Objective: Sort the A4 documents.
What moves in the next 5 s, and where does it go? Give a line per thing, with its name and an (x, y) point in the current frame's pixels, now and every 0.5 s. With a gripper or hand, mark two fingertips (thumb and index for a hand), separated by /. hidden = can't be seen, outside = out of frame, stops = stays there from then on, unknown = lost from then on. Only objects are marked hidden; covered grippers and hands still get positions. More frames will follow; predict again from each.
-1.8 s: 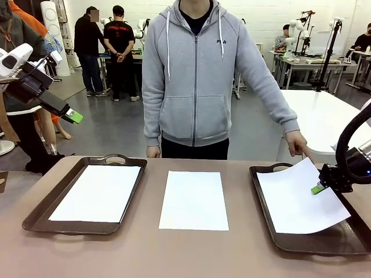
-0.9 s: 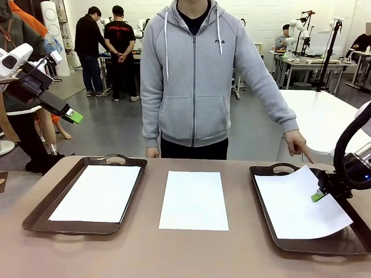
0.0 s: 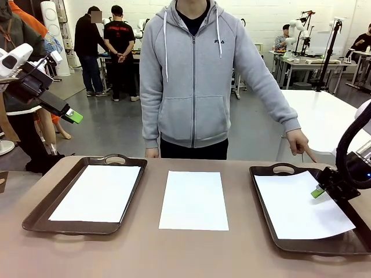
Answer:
hand on the right: (294, 155)/(317, 162) (271, 144)/(279, 148) (226, 156)/(229, 159) stops
robot's right gripper: (325, 205)/(312, 195) (340, 203)/(320, 190) stops

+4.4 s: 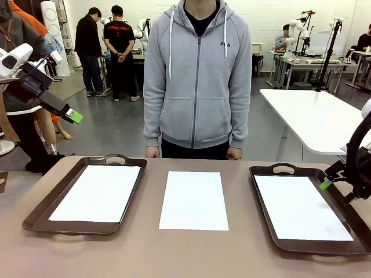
hand on the right: (227, 158)/(231, 160) (227, 158)/(231, 160) (227, 158)/(231, 160) (227, 157)/(231, 160) (227, 157)/(230, 160) (223, 152)/(226, 157) stops
robot's right gripper: (343, 203)/(322, 189) (343, 203)/(322, 189) (343, 203)/(322, 189) (343, 203)/(322, 189) (343, 203)/(322, 189) (343, 203)/(322, 189) (343, 203)/(322, 189) (343, 203)/(322, 189) (343, 202)/(322, 189) (352, 152)/(335, 147) (351, 120)/(341, 124)

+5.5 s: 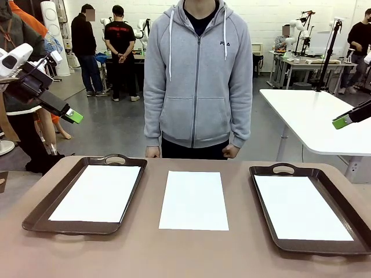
white A4 sheet: (194, 200) (194, 200) (194, 200) (194, 200) (192, 186) (197, 147) (196, 135) (196, 135) (198, 133) (198, 132) (194, 134)
hand on the left: (158, 158)/(154, 162) (158, 158)/(154, 162) (155, 153)/(150, 155) (180, 175)/(165, 178) (176, 157)/(169, 159) (181, 129)/(174, 133) (180, 123)/(173, 128) (175, 126)/(169, 130) (174, 126)/(168, 130) (172, 127)/(166, 130) (170, 128)/(164, 130)
hand on the right: (223, 151)/(225, 156) (223, 151)/(225, 156) (221, 146)/(223, 152) (218, 156)/(221, 164) (223, 156)/(219, 164) (225, 136)/(227, 145) (220, 127)/(227, 132) (219, 126)/(225, 132) (224, 128)/(226, 133) (238, 134)/(240, 139) (265, 147)/(276, 155)

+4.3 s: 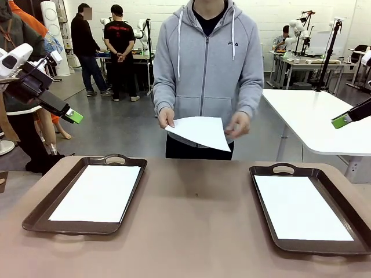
white A4 sheet: (199, 132) (196, 133) (193, 134) (189, 133) (187, 131) (190, 131) (191, 129) stops
hand on the left: (173, 127)/(167, 130) (171, 127)/(165, 130) (169, 128)/(163, 130) (166, 127)/(159, 128) (163, 126)/(157, 127) (166, 125)/(160, 127) stops
hand on the right: (227, 129)/(226, 133) (254, 142)/(262, 149) (281, 155)/(297, 164) (298, 160)/(319, 170) (294, 158)/(316, 168) (296, 156)/(317, 165) stops
robot's right gripper: (337, 122)/(333, 125) (337, 122)/(333, 125) (337, 122)/(333, 125) (337, 122)/(333, 125) (335, 124)/(332, 126) (290, 138)/(288, 131) (253, 132)/(254, 113) (222, 139)/(222, 118) (212, 140)/(211, 119) (215, 139)/(215, 117) (211, 138)/(211, 117)

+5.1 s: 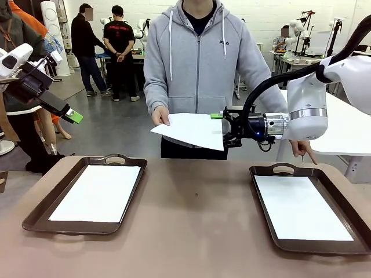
white A4 sheet: (193, 130) (192, 130) (191, 130) (191, 131) (196, 135) (202, 138) (204, 140) (204, 140) (216, 140) (253, 151) (276, 172)
hand on the left: (169, 125)/(162, 127) (168, 124)/(162, 127) (168, 124)/(161, 126) (167, 126)/(161, 129) (164, 138)/(158, 141) (160, 150)/(155, 153) (160, 157)/(155, 160) stops
robot's right gripper: (210, 137)/(210, 118) (207, 133)/(207, 123) (207, 128)/(207, 128) (208, 129)/(208, 128) (209, 130)/(209, 129) (209, 129)/(209, 129) (209, 129)/(209, 129) (209, 129)/(209, 129) (215, 129)/(215, 129) (265, 134)/(265, 133) (281, 152)/(281, 151)

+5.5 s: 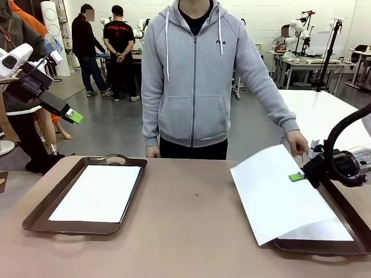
white A4 sheet: (280, 193) (293, 198) (299, 201) (301, 205) (302, 206) (303, 206) (303, 207) stops
hand on the right: (294, 156)/(315, 164) (294, 156)/(315, 164) (295, 156)/(315, 164) (296, 156)/(316, 164) (297, 156)/(317, 164) (297, 156)/(318, 164) (296, 156)/(316, 164) (296, 156)/(317, 164) (295, 155)/(314, 162) (275, 148)/(287, 151) (231, 152)/(234, 155)
robot's right gripper: (288, 176)/(288, 176) (302, 184)/(302, 184) (309, 194)/(309, 194) (312, 197)/(312, 197) (314, 199)/(314, 199) (319, 201)/(313, 197) (329, 199)/(315, 191) (340, 197)/(321, 188) stops

